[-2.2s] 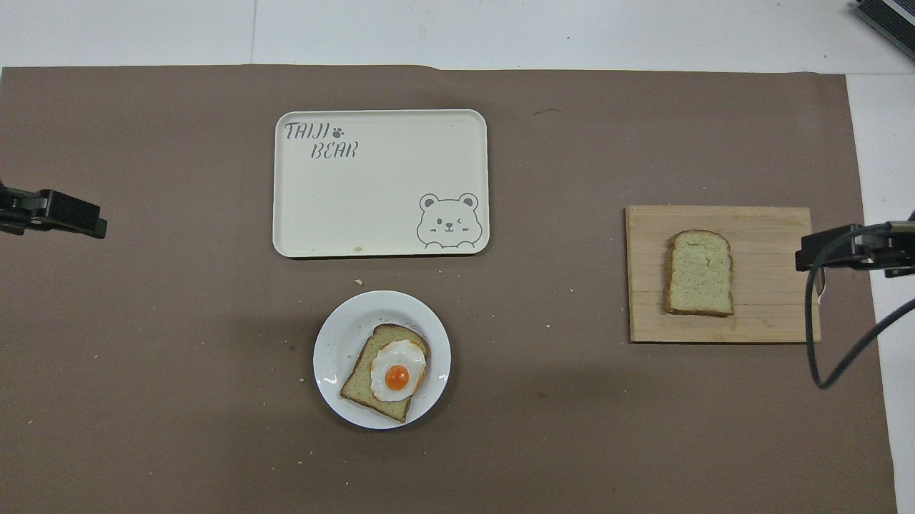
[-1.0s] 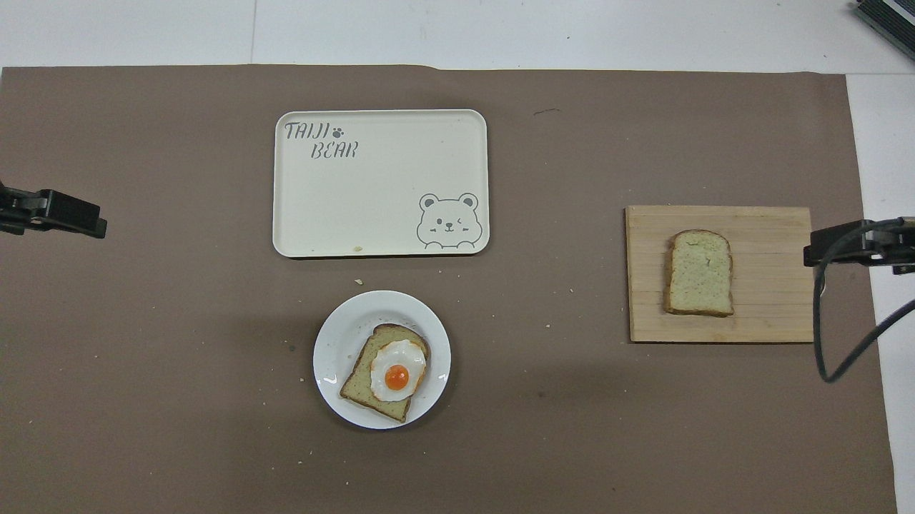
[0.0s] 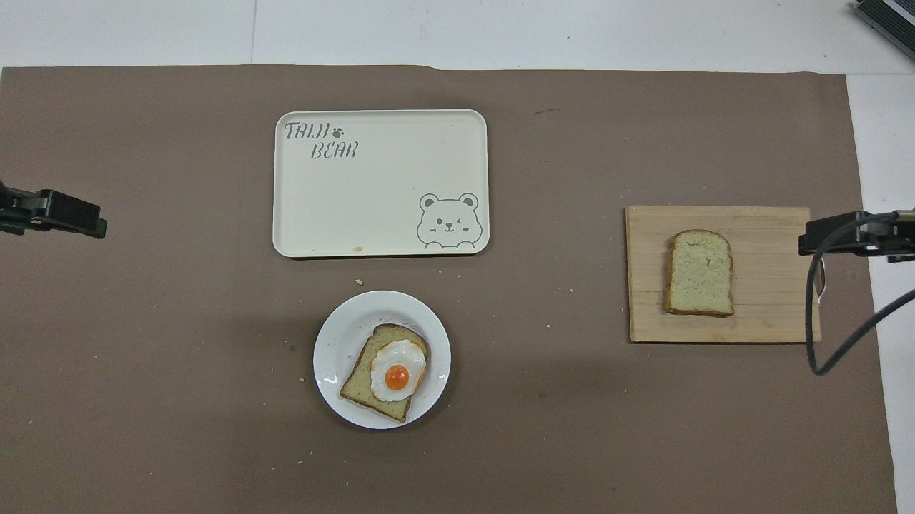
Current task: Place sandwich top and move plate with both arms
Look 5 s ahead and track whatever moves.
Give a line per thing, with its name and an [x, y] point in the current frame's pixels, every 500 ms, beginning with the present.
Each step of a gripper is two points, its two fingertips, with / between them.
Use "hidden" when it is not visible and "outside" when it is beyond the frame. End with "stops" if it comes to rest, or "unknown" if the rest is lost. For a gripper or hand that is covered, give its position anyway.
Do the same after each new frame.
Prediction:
plain bread slice: [699, 273] [699, 273] [699, 273] [699, 273] [699, 273] [699, 273] [700, 272] [700, 271] [694, 266] [643, 257] [522, 274]
robot's right gripper: [889, 253]/[806, 246] [890, 253]/[807, 246] [869, 246]/[791, 243] [796, 242]/[738, 242] [762, 263]/[714, 264] [749, 275]/[705, 276] [731, 275]/[708, 276] [727, 274]/[715, 275] [731, 256]/[727, 256] [675, 253]/[670, 253] [537, 274]/[532, 274]

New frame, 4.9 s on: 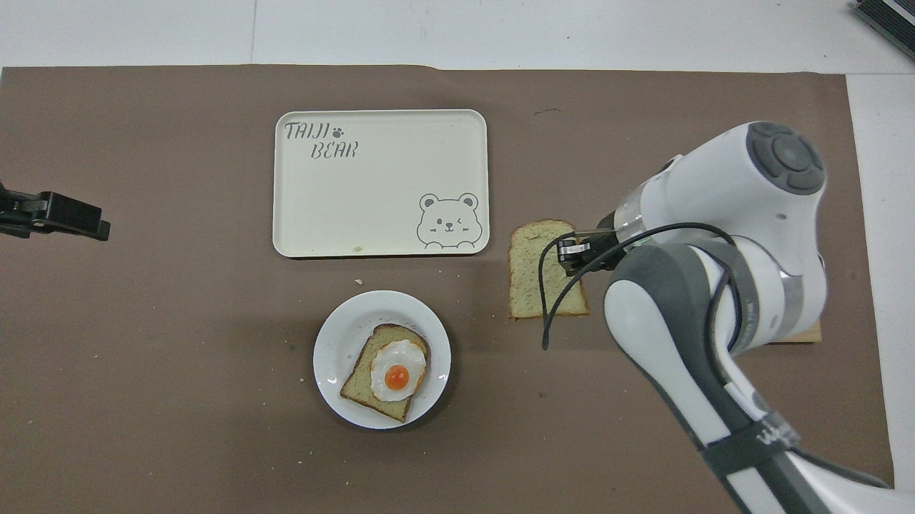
plain bread slice: [546, 270] [462, 288] [397, 321] [377, 353] [380, 354] [380, 354] [380, 354] [380, 354] [380, 357] [356, 322] [351, 251]
round white plate: [382, 360] [382, 360] [382, 360] [382, 360] [382, 360] [382, 360] [382, 360] [382, 360] [384, 360] [358, 325] [353, 255]
bread slice with egg topping: [386, 373] [386, 373] [386, 373] [386, 373] [386, 373] [386, 373] [386, 373] [386, 373] [385, 374] [361, 339] [358, 268]
fried egg: [397, 370] [397, 370] [397, 370] [397, 370] [397, 370] [397, 370] [397, 370] [398, 370] [398, 372] [374, 337] [369, 265]
robot's left gripper: [101, 231]/[27, 230] [117, 237]/[47, 237] [117, 237]/[47, 238] [136, 246]/[73, 247] [202, 277]/[156, 271] [286, 318]/[251, 309] [321, 356]/[293, 348] [338, 370]/[332, 368] [336, 364]/[333, 363] [304, 329]/[302, 329] [301, 269]/[299, 270]
robot's right gripper: [580, 267]/[575, 267] [448, 303]/[443, 302] [408, 335]/[403, 335] [420, 347]/[401, 348] [540, 278]/[487, 272] [669, 253]/[608, 241] [810, 244]/[738, 223] outside/[860, 235] outside/[832, 256] [896, 264]/[810, 260] [887, 272]/[805, 267]

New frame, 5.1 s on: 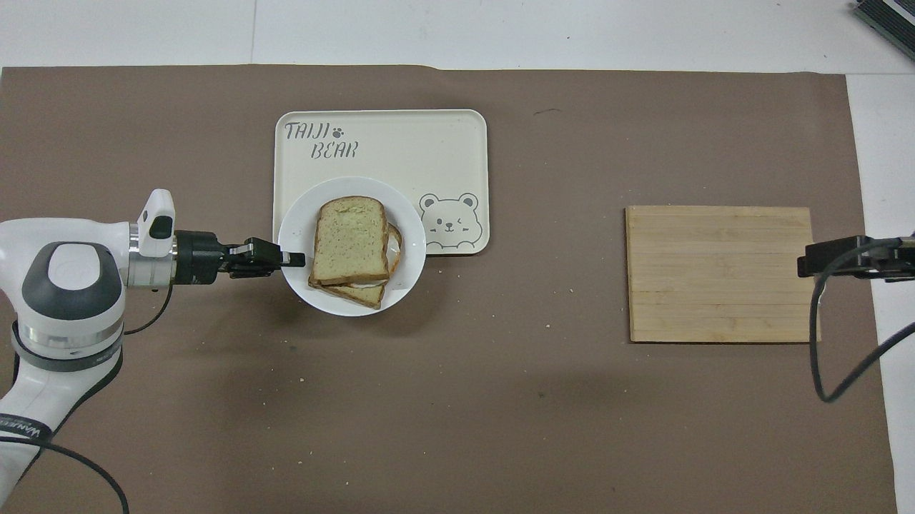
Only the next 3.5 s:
plain bread slice: [350, 241] [369, 188] [381, 181] stops
round white plate: [352, 246] [370, 194] [382, 187] stops
bread slice with egg topping: [357, 258] [376, 203] [387, 196] stops
fried egg: [369, 256] [387, 199] [397, 192] stops
robot's left gripper: [301, 260]/[299, 261] [324, 204]/[323, 206] [334, 196]/[327, 203] [305, 174]/[272, 194] [239, 200]/[184, 204] [150, 212]/[79, 214] [119, 231]/[40, 228] [113, 236]/[36, 231]
robot's right gripper: [887, 272]/[805, 267] [890, 272]/[808, 266] [902, 272]/[820, 267] [902, 272]/[820, 267] [904, 272]/[822, 267] stops

